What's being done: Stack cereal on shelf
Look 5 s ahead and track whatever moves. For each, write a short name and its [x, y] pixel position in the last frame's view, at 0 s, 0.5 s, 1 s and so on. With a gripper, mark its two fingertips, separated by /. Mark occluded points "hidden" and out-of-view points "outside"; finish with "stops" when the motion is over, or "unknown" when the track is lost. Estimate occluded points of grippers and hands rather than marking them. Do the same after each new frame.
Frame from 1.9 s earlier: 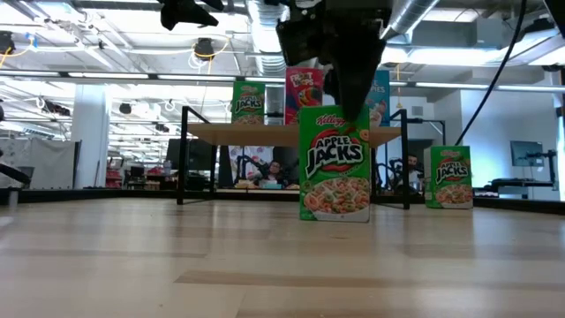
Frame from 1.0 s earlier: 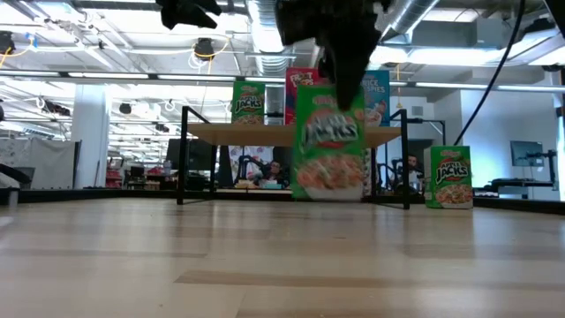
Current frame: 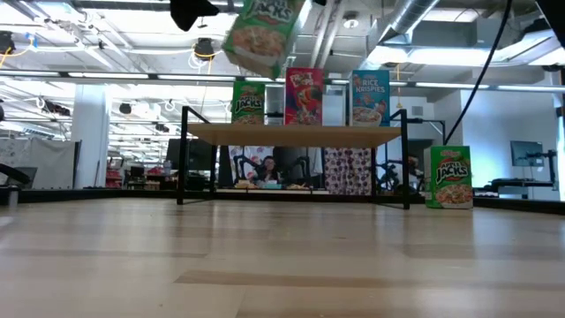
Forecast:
green Apple Jacks cereal box: [267, 28] [267, 29] [263, 29] [263, 29] [263, 29] [263, 29] [263, 29] [267, 32] [272, 34] stops
robot's left gripper: [217, 11]/outside [236, 32]/[228, 13] [242, 41]/[236, 23] [237, 58]/[240, 44] [236, 61]/[240, 49] [236, 60]/[239, 50] [236, 61]/[240, 49] [235, 63]/[239, 51] [235, 62]/[242, 47] [240, 56]/[248, 38] [250, 29]/[239, 8]
robot's right gripper: [289, 3]/[289, 20] [285, 9]/[286, 25] [282, 7]/[282, 23] [282, 8]/[283, 23] [282, 8]/[283, 23] [282, 8]/[282, 23] [282, 8]/[282, 23] [282, 8]/[282, 23] [283, 8]/[282, 23] [293, 19]/[292, 32] [295, 20]/[294, 33]

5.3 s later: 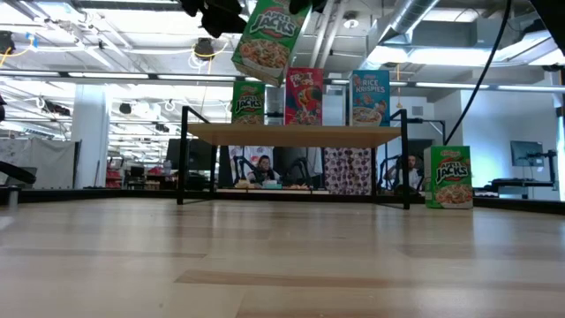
green Apple Jacks cereal box: [272, 36] [261, 31] [253, 26] [252, 26] [254, 28] [254, 27] [242, 18] [234, 24] [245, 60] [245, 84] [245, 95]
robot's left gripper: [250, 30]/[240, 11] [249, 33]/[242, 12] [249, 32]/[242, 11] [249, 32]/[243, 13] [248, 29]/[243, 12] [248, 27]/[243, 13] [239, 8]/outside [229, 23]/[226, 10] [234, 62]/[236, 54] [235, 87]/[237, 79] [234, 97]/[236, 89]
robot's right gripper: [290, 17]/[289, 31] [281, 12]/[281, 26] [268, 3]/[269, 17] [272, 6]/[273, 20] [272, 3]/[273, 22] outside/[272, 19] outside outside outside outside outside

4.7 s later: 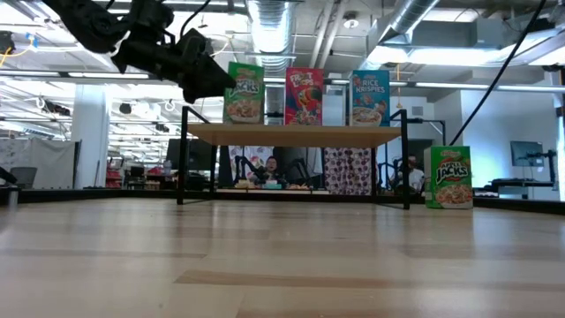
robot's left gripper: [232, 91]/[235, 83] [236, 99]/[238, 91] [236, 100]/[238, 93] [233, 107]/[237, 97] [229, 107]/[234, 97] [229, 108]/[234, 97] [219, 89]/[224, 77] [209, 59]/[208, 39] [209, 42]/[203, 16] stops
robot's right gripper: outside outside outside outside outside outside outside outside outside outside/[453, 3] outside

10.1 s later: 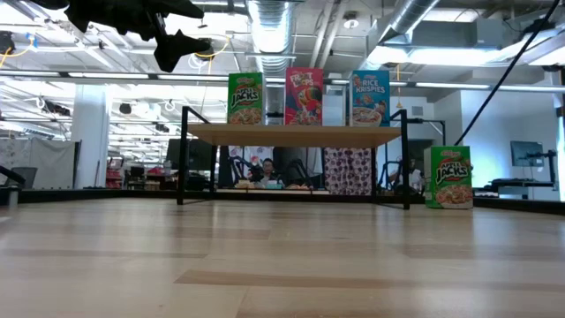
robot's left gripper: [209, 45]/[203, 15] [200, 64]/[197, 36] [203, 59]/[198, 32] [203, 60]/[198, 32] [203, 56]/[196, 28] [208, 47]/[199, 21] stops

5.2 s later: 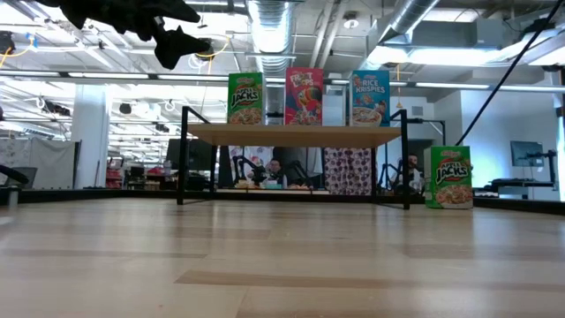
red Froot Loops cereal box: hidden hidden hidden [526, 108] [390, 85] [326, 70] [319, 65] [309, 59] [299, 53] [290, 46] [286, 37]
robot's left gripper: [208, 45]/[199, 19] [208, 45]/[199, 19] [207, 47]/[201, 17] [207, 47]/[201, 17] [208, 49]/[202, 20] [211, 42]/[201, 22] [210, 47]/[203, 24] [213, 56]/[201, 29] [239, 70]/[234, 37] [253, 54]/[246, 19] [256, 46]/[249, 12]
robot's right gripper: outside outside outside outside/[537, 85] [380, 35]/[376, 56] [344, 43]/[345, 58] [336, 38]/[336, 54] [335, 39]/[333, 54] [319, 43]/[319, 57] [310, 23]/[312, 39] [308, 15]/[310, 32]

